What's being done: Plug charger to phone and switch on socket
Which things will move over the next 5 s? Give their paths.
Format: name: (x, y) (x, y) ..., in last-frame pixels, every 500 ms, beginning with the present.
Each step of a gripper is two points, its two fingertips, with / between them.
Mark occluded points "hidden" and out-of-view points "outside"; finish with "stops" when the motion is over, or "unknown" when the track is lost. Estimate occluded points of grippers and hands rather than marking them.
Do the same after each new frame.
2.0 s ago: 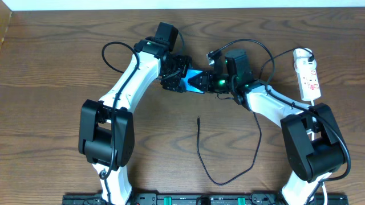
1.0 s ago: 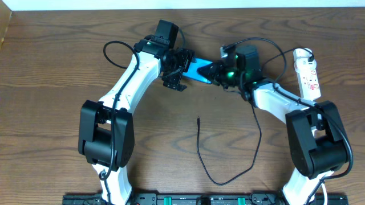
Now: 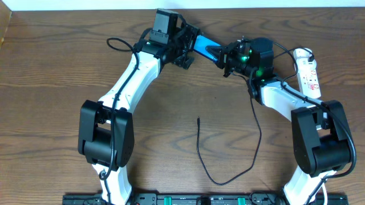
blue-screen smartphone: (208, 49) (209, 43) (210, 35) (210, 32) (210, 32) (209, 32) (209, 32) (208, 32) (208, 32) (208, 33) (198, 35)
left gripper: (200, 32)/(192, 61) (204, 22)/(193, 49) (205, 15)/(195, 40) (205, 13)/(196, 36) (203, 12)/(195, 33) (202, 12)/(194, 30) (201, 12)/(194, 29) (200, 14)/(194, 28) (198, 16)/(194, 26) (198, 17)/(194, 27) (188, 21)/(184, 30)
right gripper: (206, 48)/(211, 55) (207, 41)/(212, 50) (209, 33)/(213, 43) (210, 30)/(214, 41) (209, 29)/(214, 41) (208, 30)/(213, 41) (207, 30)/(213, 41) (207, 30)/(212, 41) (207, 30)/(212, 42) (208, 28)/(212, 46) (219, 24)/(219, 44)

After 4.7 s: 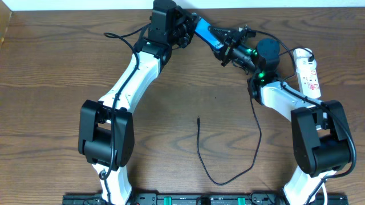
blue-screen smartphone: (208, 33) (191, 37) (175, 44) (163, 64) (153, 78) (147, 80) stops
left gripper: (198, 18)/(194, 27) (182, 24)/(178, 32) (168, 33)/(163, 39) (161, 50)/(155, 55) (156, 62)/(149, 66) (150, 65)/(143, 69) stops
right gripper: (209, 27)/(212, 48) (226, 21)/(224, 42) (239, 17)/(234, 38) (231, 26)/(228, 42) (215, 46)/(209, 57) (196, 83)/(195, 101) (189, 99)/(189, 117) (189, 103)/(189, 120) (191, 110)/(191, 125) (192, 116)/(192, 127) (192, 120)/(192, 127)

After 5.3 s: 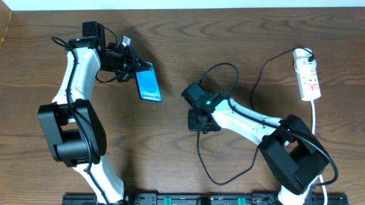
blue-screen smartphone: (148, 82) (149, 61) (150, 41) (151, 20) (160, 17) (165, 16) (167, 18) (171, 20) stops
black charging cable: (248, 120) (243, 112) (238, 104) (234, 96) (231, 91) (229, 89) stops
left gripper: (151, 67)/(144, 71) (149, 44)/(144, 49) (147, 22)/(143, 27) (145, 0)/(142, 6) (151, 0)/(149, 4) (156, 0)/(154, 4) (158, 0)/(156, 5) (163, 0)/(160, 5) stops
right gripper: (193, 121)/(193, 126) (190, 103)/(190, 108) (186, 86)/(187, 89) (183, 68)/(184, 71) (182, 57)/(183, 60) (178, 55)/(179, 58) (177, 55)/(178, 58) (178, 55)/(178, 57) (179, 54)/(180, 57) stops

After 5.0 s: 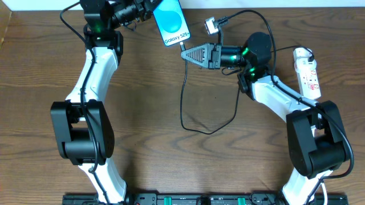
blue-screen smartphone: (171, 20) (173, 20) (173, 20) (172, 25) (149, 28) (150, 55) (158, 84) (181, 93) (190, 97) (192, 97) (195, 98)
black charging cable: (230, 88) (229, 89) (229, 89) (228, 92) (221, 90) (224, 100) (230, 111) (240, 117) (244, 119) stops
left gripper: (163, 0)/(160, 5) (167, 0)/(164, 5) (167, 0)/(164, 5) (173, 1)/(168, 7) (152, 3)/(147, 10) (151, 38)/(145, 43) (159, 68)/(152, 73) (185, 77)/(177, 81) (194, 81)/(186, 85) stops
right gripper: (181, 53)/(181, 56) (180, 54)/(180, 57) (179, 54)/(180, 56) (179, 50)/(181, 53) (196, 42)/(202, 54) (205, 59)/(217, 69) (216, 57)/(224, 66) (223, 55)/(232, 64) stops

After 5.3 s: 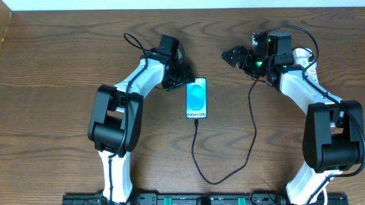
left gripper: (194, 79)/(186, 83) (168, 70)/(166, 77) (148, 61)/(151, 73) stops
right gripper: (222, 55)/(232, 65) (222, 57)/(232, 66) (222, 58)/(232, 67) (235, 54)/(242, 64) (298, 35)/(294, 49) (328, 45)/(323, 57) (303, 61)/(307, 68) (297, 64)/(303, 71) (296, 63)/(301, 70) (293, 64)/(298, 72) (292, 64)/(298, 72)

